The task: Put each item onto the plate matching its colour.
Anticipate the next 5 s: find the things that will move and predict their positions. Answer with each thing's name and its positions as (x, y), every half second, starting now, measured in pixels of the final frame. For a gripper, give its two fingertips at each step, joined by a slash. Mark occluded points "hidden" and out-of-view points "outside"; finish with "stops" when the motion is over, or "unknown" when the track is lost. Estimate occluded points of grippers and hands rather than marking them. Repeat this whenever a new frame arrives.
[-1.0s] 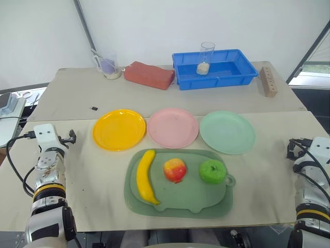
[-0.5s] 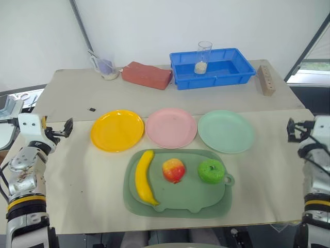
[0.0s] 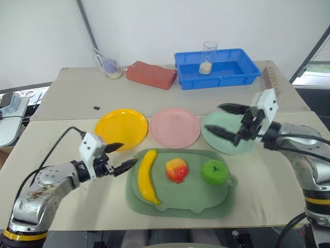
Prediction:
yellow banana: (145, 177) (148, 176) (145, 175) (127, 154) (110, 127) (117, 129) stops
red-yellow pomegranate: (176, 170) (176, 170) (176, 170) (176, 170) (176, 170) (176, 170) (176, 170) (176, 170) (176, 163) (172, 127) (174, 130)
left gripper: (137, 160)/(124, 144) (156, 171)/(142, 156) (157, 167)/(148, 157) (136, 144)/(128, 139) (115, 116)/(102, 113) (135, 133)/(124, 120) (160, 164)/(160, 139) (177, 180)/(179, 154) (178, 169)/(178, 153) (178, 129)/(171, 117) (179, 144)/(174, 124)
right gripper: (204, 126)/(218, 106) (187, 156)/(192, 127) (185, 155)/(191, 126) (179, 145)/(187, 117) (171, 131)/(182, 105) (182, 140)/(192, 115) (198, 164)/(206, 137) (200, 182)/(207, 151) (201, 177)/(208, 147) (188, 133)/(204, 112) (196, 147)/(209, 126)

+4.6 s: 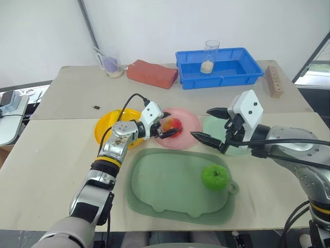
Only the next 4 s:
red-yellow pomegranate: (172, 128) (175, 130) (178, 133) (180, 135) stops
green apple: (215, 176) (215, 175) (215, 175) (216, 164) (228, 130) (235, 126) (234, 129) stops
left gripper: (180, 130)/(171, 114) (178, 148)/(175, 126) (177, 165)/(179, 139) (177, 175)/(182, 144) (187, 154)/(185, 126) (183, 139)/(176, 114) (153, 137)/(145, 114) (105, 131)/(89, 117) (70, 116)/(45, 111)
right gripper: (190, 132)/(206, 112) (198, 150)/(210, 130) (206, 168)/(214, 148) (214, 172)/(221, 153) (223, 133)/(235, 123) (230, 124)/(246, 115) (232, 134)/(248, 119) (250, 139)/(268, 125) (274, 120)/(301, 113)

